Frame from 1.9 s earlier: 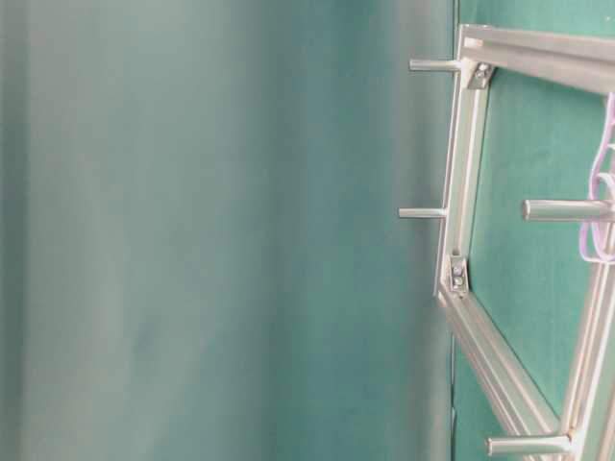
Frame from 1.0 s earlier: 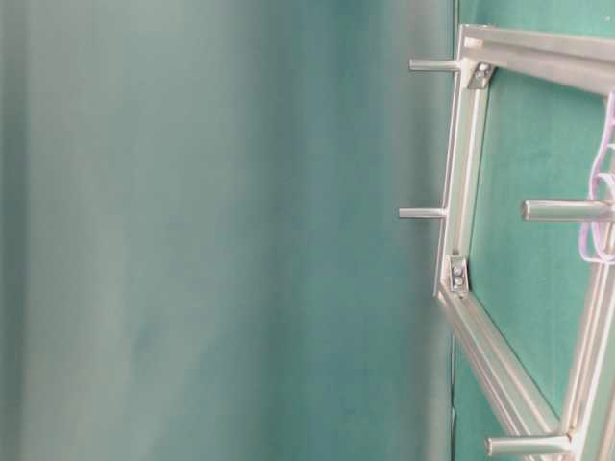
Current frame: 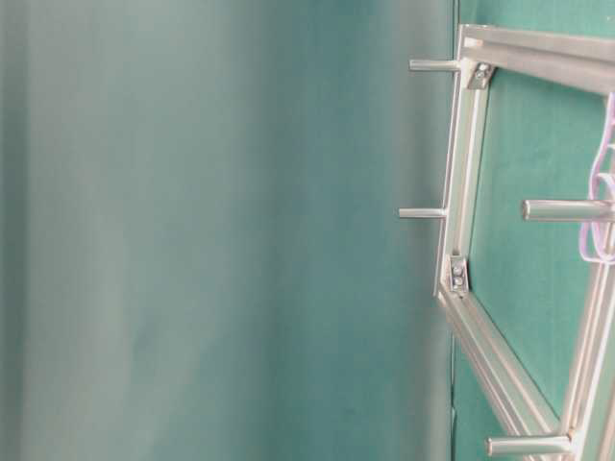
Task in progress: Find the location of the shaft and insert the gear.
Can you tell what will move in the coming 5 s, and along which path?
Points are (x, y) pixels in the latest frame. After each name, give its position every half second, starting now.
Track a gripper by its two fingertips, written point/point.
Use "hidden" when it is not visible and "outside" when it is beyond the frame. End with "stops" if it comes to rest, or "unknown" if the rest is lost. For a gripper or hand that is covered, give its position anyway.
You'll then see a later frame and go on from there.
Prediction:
blue plastic gear: hidden hidden hidden hidden hidden hidden hidden hidden (479, 5) (495, 23) (480, 132)
black robot gripper: outside outside outside outside outside outside outside outside outside (492, 0)/(471, 23) (473, 124)/(461, 137)

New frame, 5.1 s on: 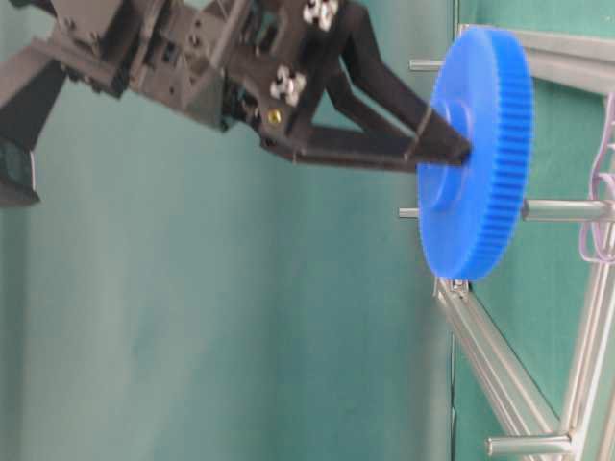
blue plastic gear: (476, 154) (513, 184) (524, 207) (517, 260) (502, 258) (497, 244) (495, 206) (525, 207) stops
black robot gripper: (469, 151)/(459, 161) (510, 185)/(498, 192) (520, 209)/(507, 209) (515, 263)/(502, 254) (499, 263)/(486, 253) (495, 256)/(483, 244) (491, 210)/(481, 206) (524, 206)/(509, 206) (526, 207)/(511, 207) stops

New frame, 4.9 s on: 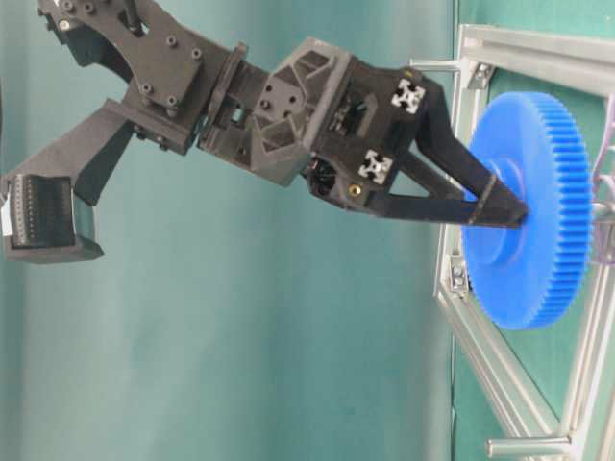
blue plastic gear: (528, 210) (528, 209) (530, 210) (539, 211) (569, 210) (581, 207) (594, 205) stops
black robot gripper: (527, 211)/(512, 210) (527, 209)/(513, 209) (528, 209)/(515, 210) (538, 212)/(524, 211) (575, 210)/(557, 211) (593, 205)/(573, 208) (610, 200)/(587, 204) (553, 179)/(532, 182) (497, 157)/(477, 160) (452, 118)/(431, 125) (443, 22)/(414, 47)

